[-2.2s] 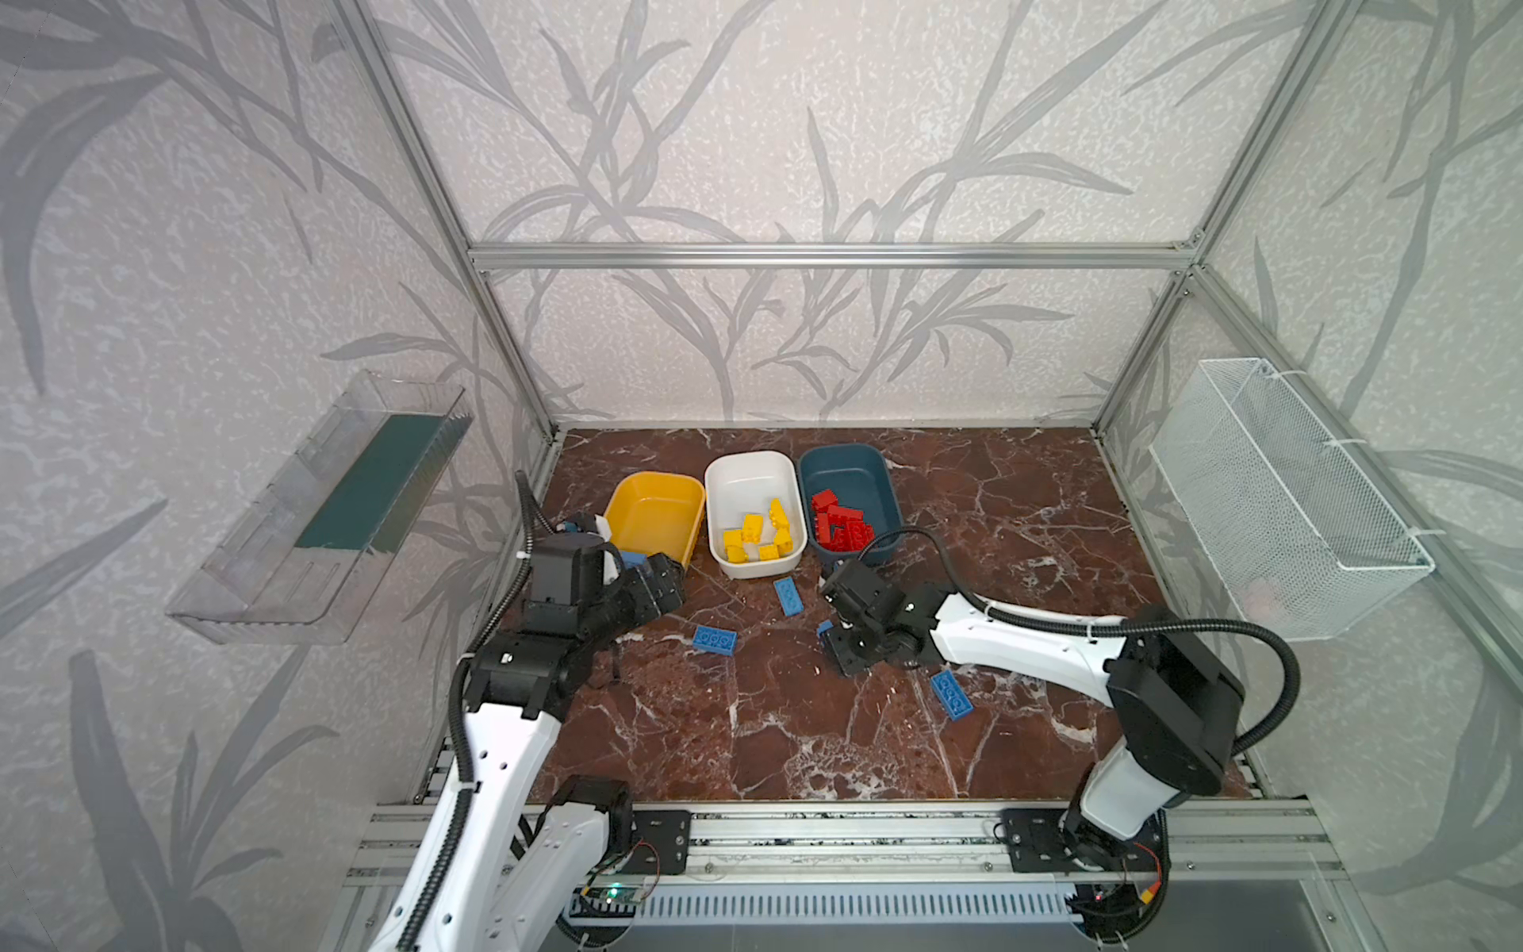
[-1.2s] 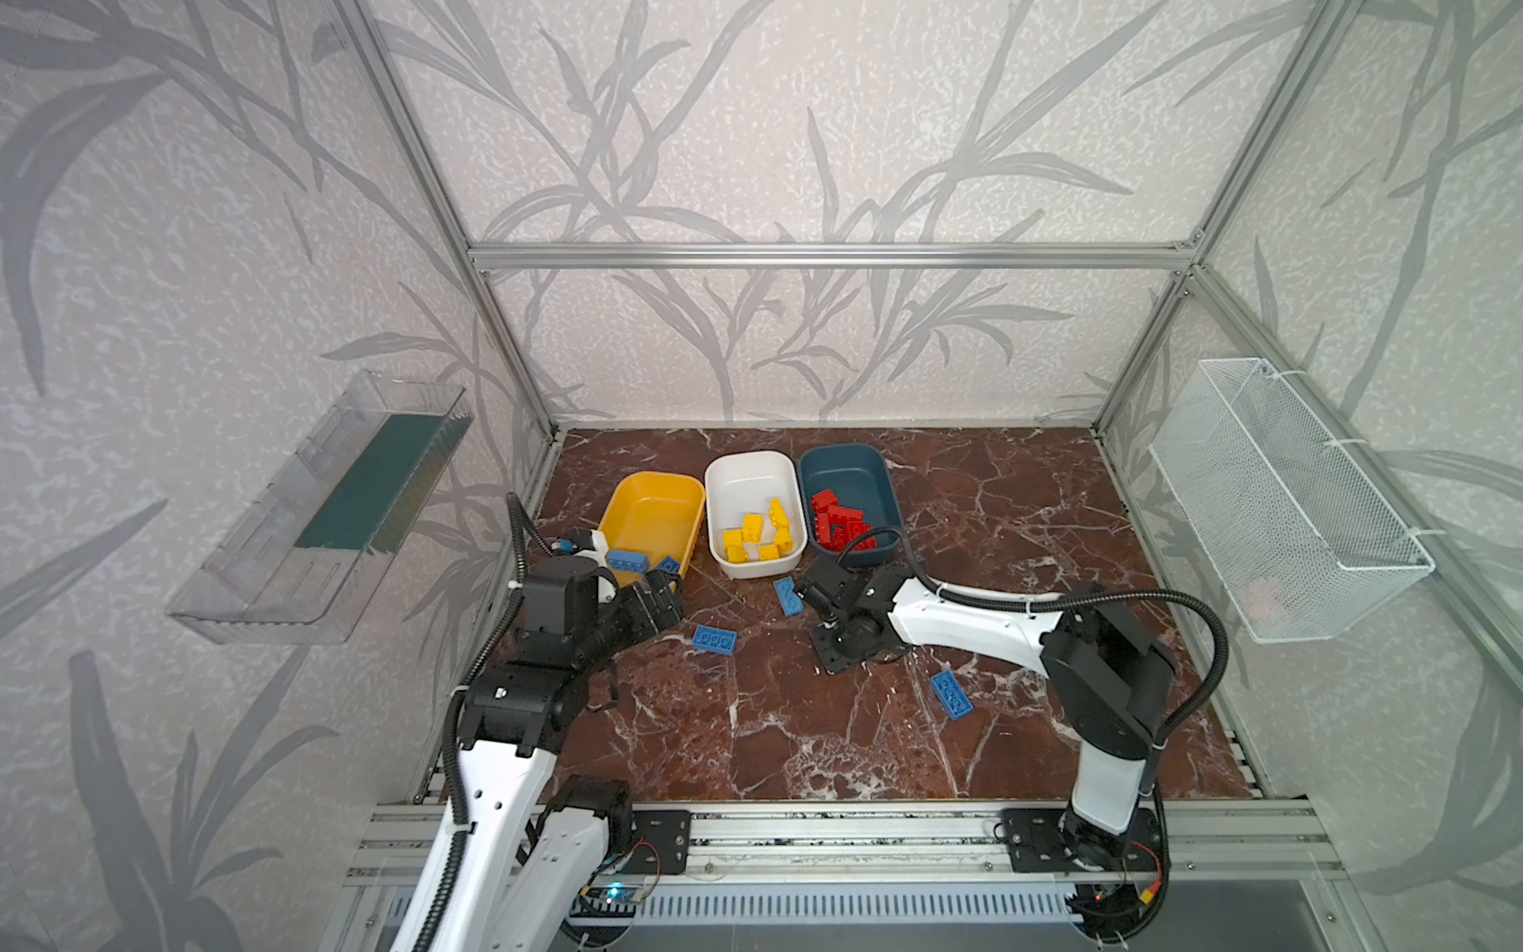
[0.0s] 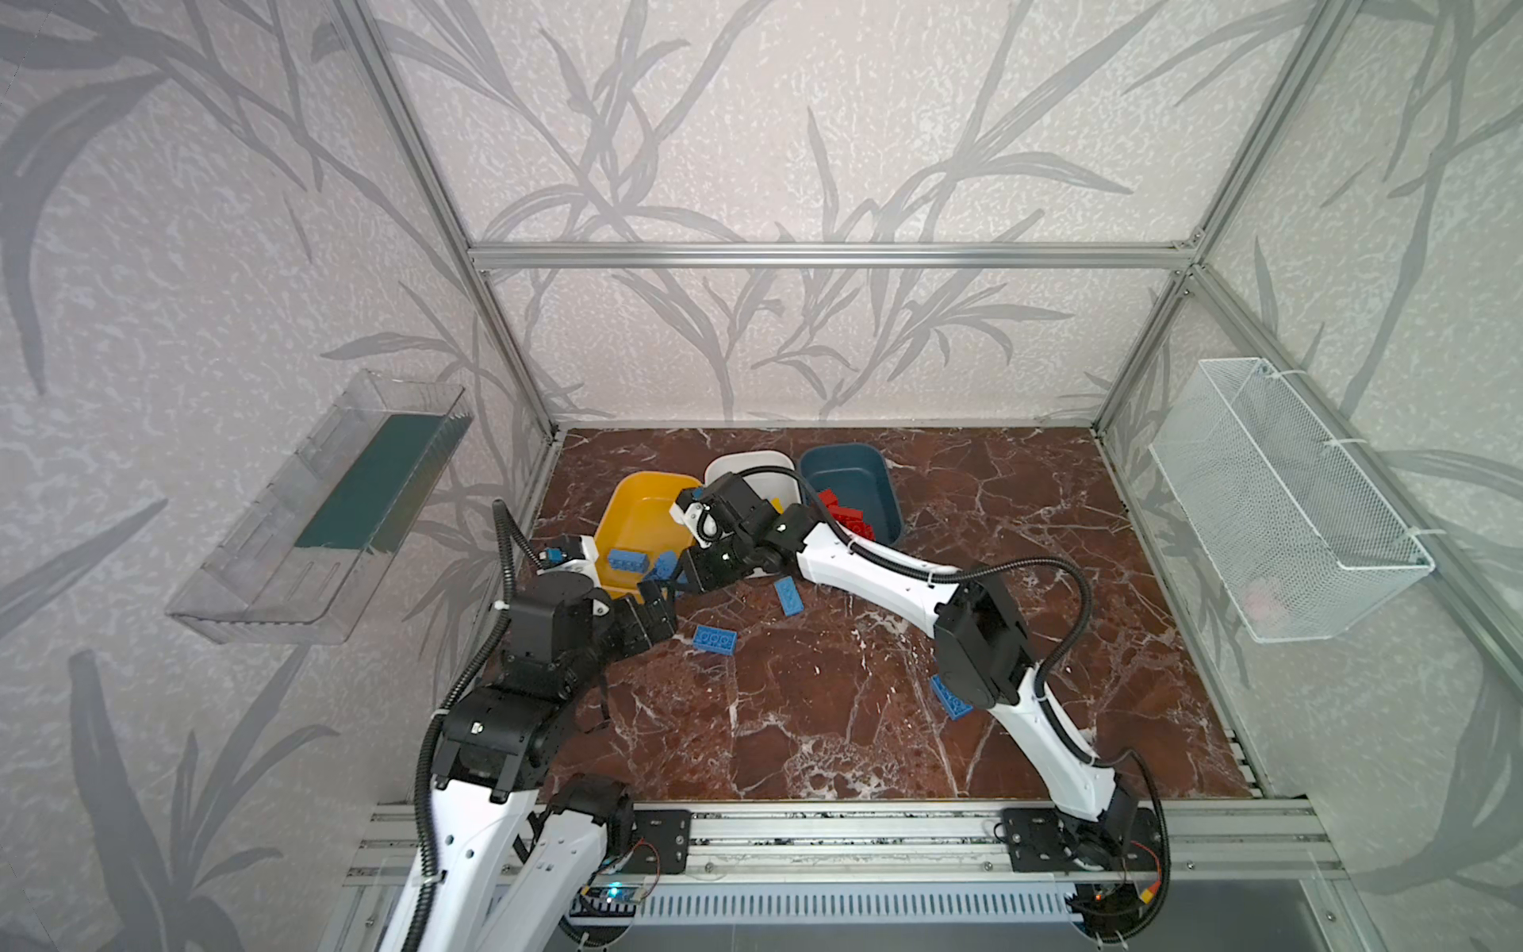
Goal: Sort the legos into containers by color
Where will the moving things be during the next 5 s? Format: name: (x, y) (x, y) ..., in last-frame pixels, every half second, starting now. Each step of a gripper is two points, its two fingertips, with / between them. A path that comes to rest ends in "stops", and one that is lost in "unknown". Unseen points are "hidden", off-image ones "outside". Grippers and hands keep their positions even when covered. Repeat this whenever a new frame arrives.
blue lego brick: (669, 566) (642, 557) (636, 556) (630, 555) (626, 557) (626, 557) (626, 557) (626, 557) (626, 557) hidden hidden
blue lego brick: (714, 640) (714, 640) (714, 640) (714, 640) hidden hidden (731, 643) hidden hidden hidden (650, 564)
robot's left gripper: (608, 607)/(672, 586) (608, 610)/(672, 589) (604, 613)/(669, 591) (640, 642)/(697, 616) (680, 656)/(734, 633) (696, 648)/(747, 625) (716, 628)/(761, 613) (727, 636)/(752, 631) (726, 624)/(744, 621) (689, 566)/(708, 561) (641, 552)/(658, 543)
robot's right gripper: (668, 586)/(679, 582) (643, 567)/(662, 563) (660, 564)/(684, 558) (777, 543)/(802, 539) (869, 606)/(895, 602) (897, 610)/(923, 607) stops

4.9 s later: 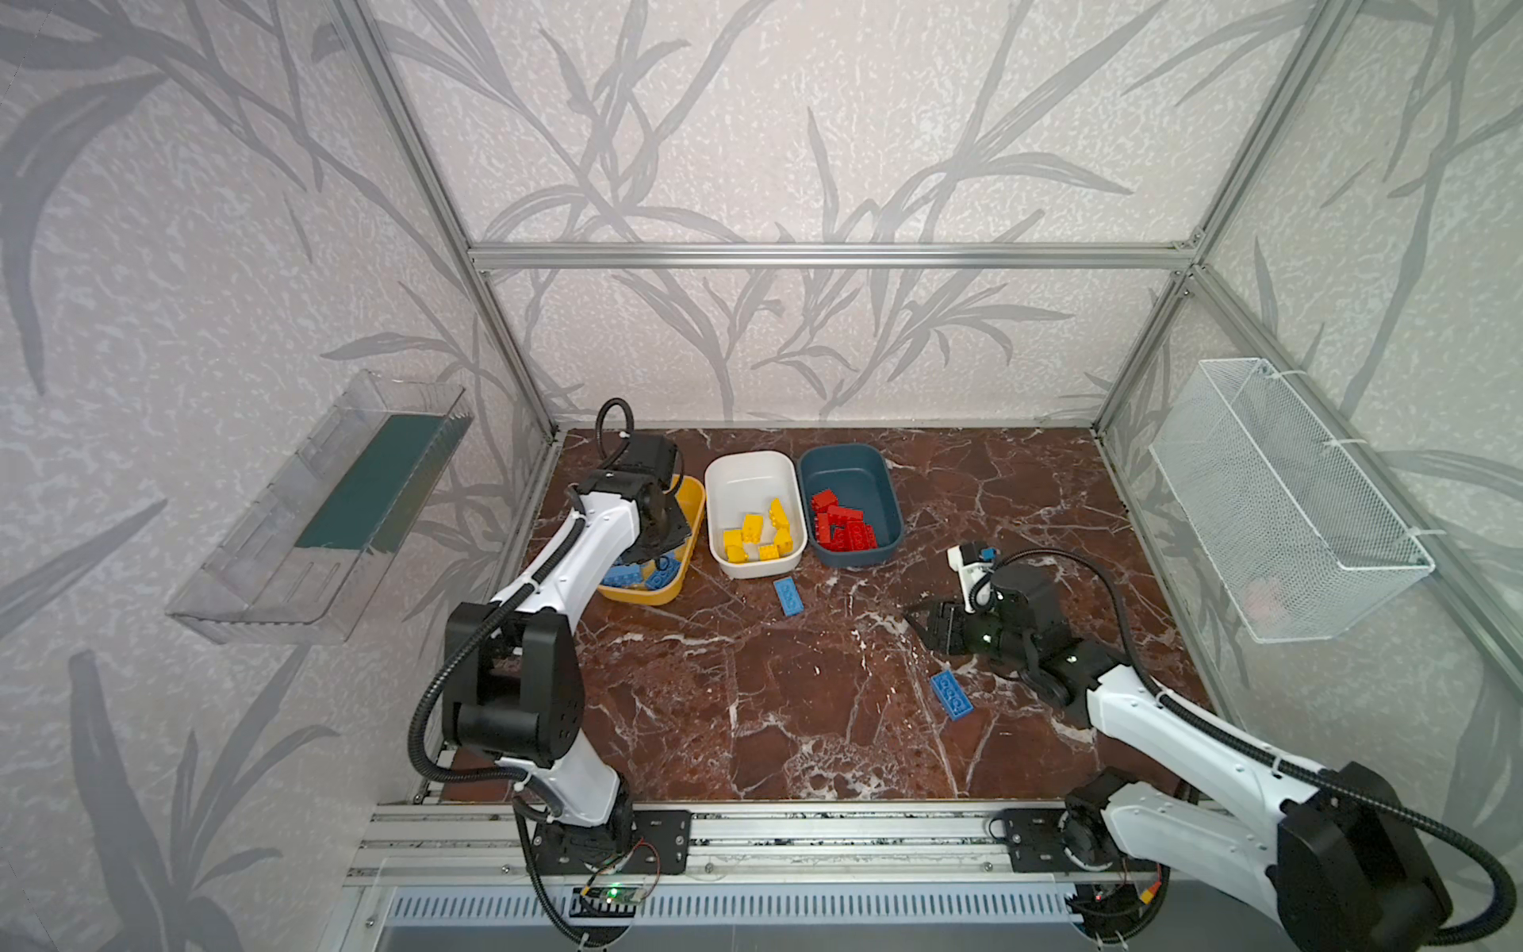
blue lego brick: (788, 595) (788, 595) (788, 595) (788, 595) (788, 595) hidden hidden hidden (761, 605) (685, 585) (641, 548)
robot's left gripper: (648, 547)/(665, 539) (627, 557)/(654, 540) (622, 558)/(664, 532) (619, 554)/(675, 528) (597, 603)/(661, 577) stops
robot's right gripper: (905, 613)/(930, 612) (905, 612)/(930, 612) (893, 620)/(923, 616) (826, 627)/(868, 606) (783, 618)/(825, 598) (779, 613)/(809, 600) (782, 613)/(805, 604) (784, 612)/(801, 605) (766, 627)/(783, 618) (672, 594)/(688, 585) (637, 564)/(656, 558)

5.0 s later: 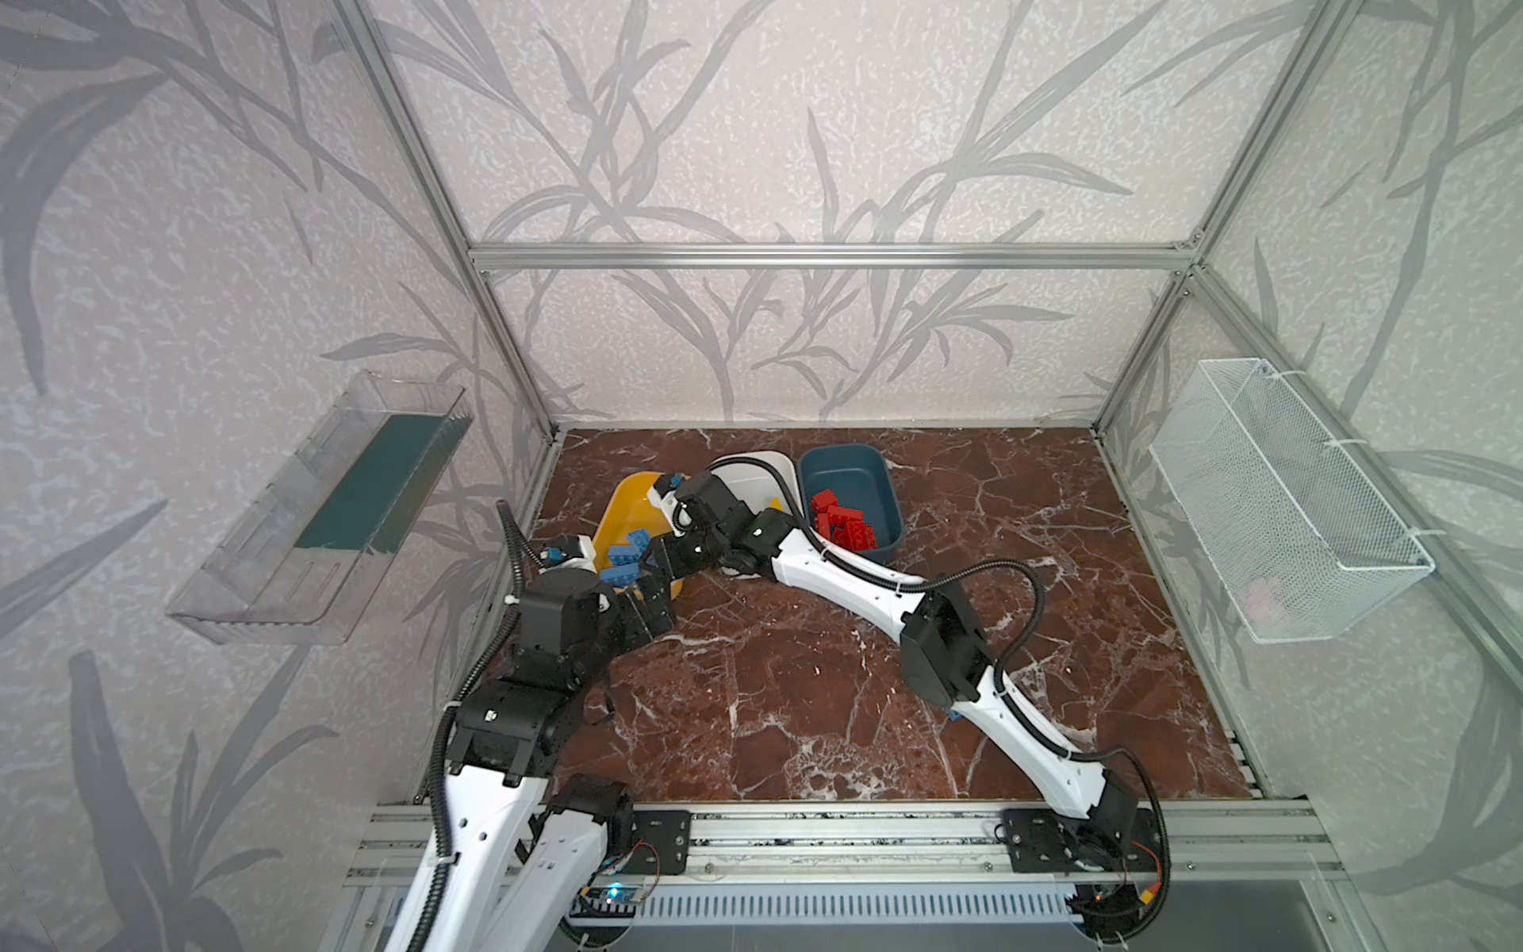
blue lego brick: (949, 693) (949, 693) (949, 693) (949, 693) (949, 693) (949, 693) hidden hidden hidden (845, 610) (760, 576)
robot's left gripper: (604, 607)/(667, 582) (607, 607)/(670, 583) (643, 601)/(701, 579) (712, 609)/(773, 601) (762, 634)/(823, 635) (778, 645)/(838, 648) (777, 645)/(838, 648) (773, 641)/(834, 644) (744, 612)/(809, 614) (649, 576)/(724, 576) (572, 588)/(654, 585)
robot's right gripper: (637, 565)/(657, 557) (649, 579)/(676, 570) (732, 561)/(760, 553) (857, 606)/(891, 595) (927, 671)/(969, 663) (942, 700)/(979, 693) (948, 697)/(968, 693) (945, 696)/(966, 691) (929, 679)/(948, 674) (843, 614)/(861, 606) (749, 581)/(766, 573)

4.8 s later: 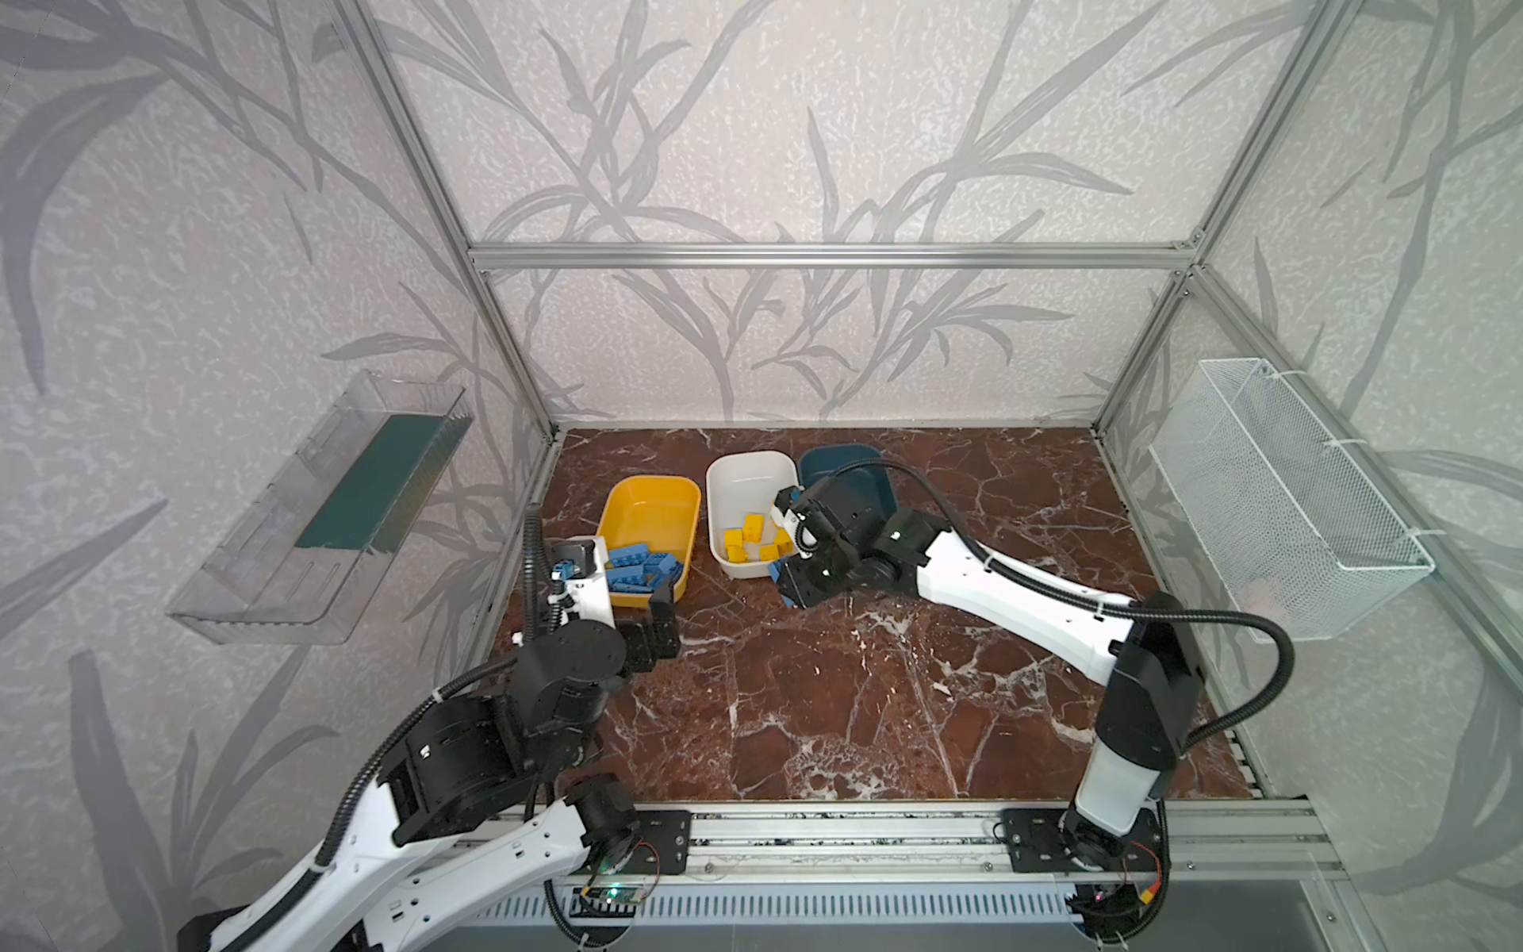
blue lego brick: (785, 583) (709, 562) (659, 538) (637, 548) (631, 550) (631, 550) (631, 550) (631, 550) hidden (631, 550) (631, 550)
robot's left gripper: (592, 580)/(673, 579) (571, 601)/(653, 601) (591, 604)/(670, 607) (592, 605)/(670, 605) (583, 605)/(662, 603) (560, 612)/(640, 603) (604, 613)/(675, 609) (566, 593)/(628, 571) (592, 560)/(649, 549) stops
robot's right gripper: (778, 588)/(795, 580) (702, 568)/(718, 561) (655, 548)/(670, 542) (644, 555)/(672, 544) (650, 557)/(681, 543) (742, 551)/(784, 524) (923, 576)/(980, 554) (992, 581)/(1052, 577) (999, 557)/(1056, 559) (993, 569)/(1051, 570) (986, 548)/(1045, 548)

